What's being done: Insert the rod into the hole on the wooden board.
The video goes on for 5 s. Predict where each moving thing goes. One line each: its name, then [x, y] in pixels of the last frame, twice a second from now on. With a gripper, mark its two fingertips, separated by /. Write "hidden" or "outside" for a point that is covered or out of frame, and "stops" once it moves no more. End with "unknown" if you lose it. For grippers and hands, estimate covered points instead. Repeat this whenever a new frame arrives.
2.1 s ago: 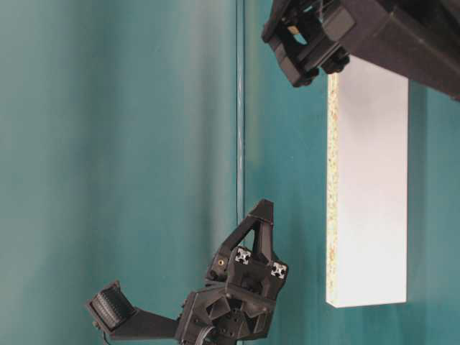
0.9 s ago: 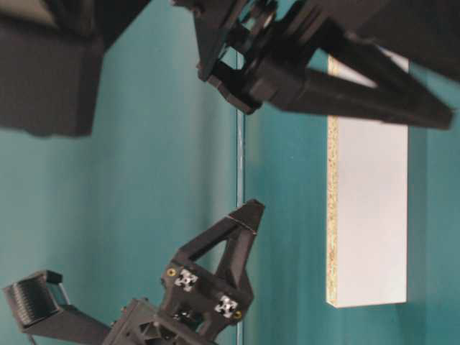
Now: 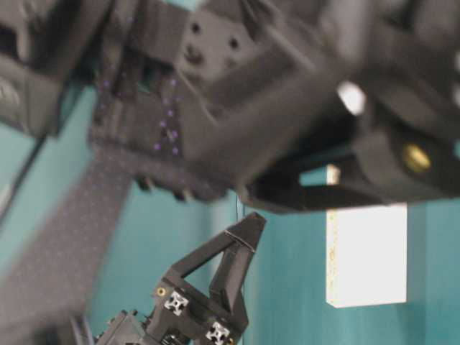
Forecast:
left gripper: [262, 216]/[255, 214] [286, 233]/[271, 230] [311, 249]/[287, 245] [335, 269]/[304, 262] [345, 277]/[313, 269] stops

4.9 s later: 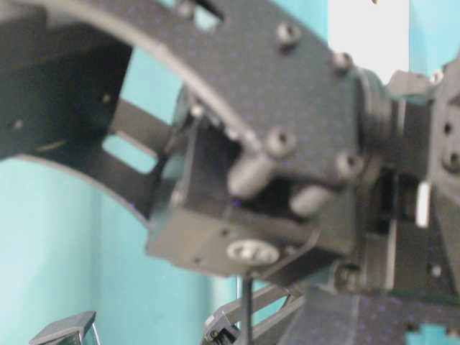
wooden dowel rod: hidden hidden hidden hidden hidden [142, 344] [133, 329] [131, 307] [127, 227] [171, 107] [223, 57]
left gripper: [347, 278]/[314, 270] [347, 278]/[314, 270] [347, 278]/[314, 270] [347, 278]/[314, 270] [347, 278]/[314, 270] [345, 278]/[315, 270] [354, 266]/[324, 259] [379, 230]/[346, 227] [387, 217]/[352, 217] stops
right gripper: outside outside outside outside outside [122, 344]/[133, 344] [115, 344]/[125, 341] [112, 336]/[122, 326] [104, 253]/[113, 243] [153, 129]/[161, 120] [205, 77]/[214, 69]

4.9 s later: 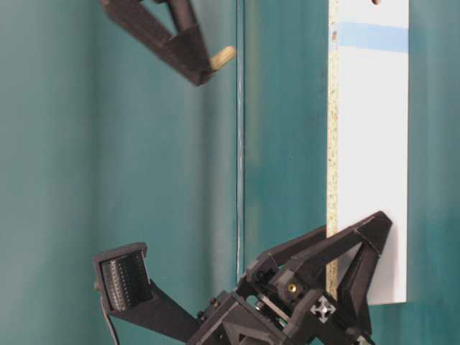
wooden dowel rod: [218, 61] [248, 35] [247, 22] [271, 30] [294, 38] [314, 44] [317, 43] [320, 42] [322, 41] [322, 40] [327, 36]
right gripper: [201, 81]/[209, 73] [229, 55]/[239, 47] [227, 39]/[238, 32] [251, 47]/[262, 39] [274, 55]/[286, 47] [293, 61]/[305, 52] [296, 58]/[308, 49] [299, 56]/[312, 47] [302, 53]/[314, 44] [301, 52]/[314, 43] [307, 44]/[321, 35]

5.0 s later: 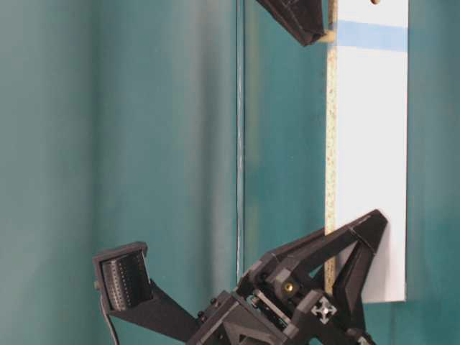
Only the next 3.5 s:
left gripper: [382, 214]/[359, 215] [383, 215]/[359, 216] [384, 216]/[360, 216] [385, 215]/[361, 216] [385, 215]/[361, 216] [387, 216]/[362, 216] [394, 220]/[356, 221] [403, 226]/[346, 227]
right gripper: [308, 44]/[321, 34] [318, 44]/[333, 33] [320, 46]/[334, 35] [340, 30]/[336, 25] [359, 14]/[338, 16] [334, 25]/[324, 23] [265, 54]/[284, 40] [241, 53]/[260, 38]

